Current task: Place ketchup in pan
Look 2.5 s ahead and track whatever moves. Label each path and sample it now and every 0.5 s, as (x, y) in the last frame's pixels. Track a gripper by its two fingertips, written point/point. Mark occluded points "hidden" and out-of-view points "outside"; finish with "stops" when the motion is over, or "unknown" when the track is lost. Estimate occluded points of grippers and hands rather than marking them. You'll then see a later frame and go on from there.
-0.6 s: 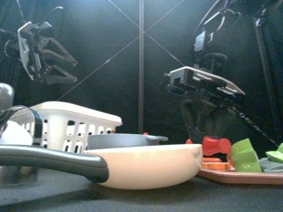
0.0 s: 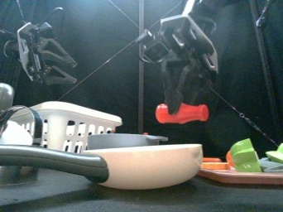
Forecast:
red ketchup bottle: (182, 113) (168, 127) (160, 146) (158, 146) hidden hidden
right gripper: (173, 114)/(184, 111) (159, 130)/(170, 124) (153, 152)/(162, 145) (151, 152)/(160, 145) (148, 155)/(159, 150) (146, 158)/(158, 154)

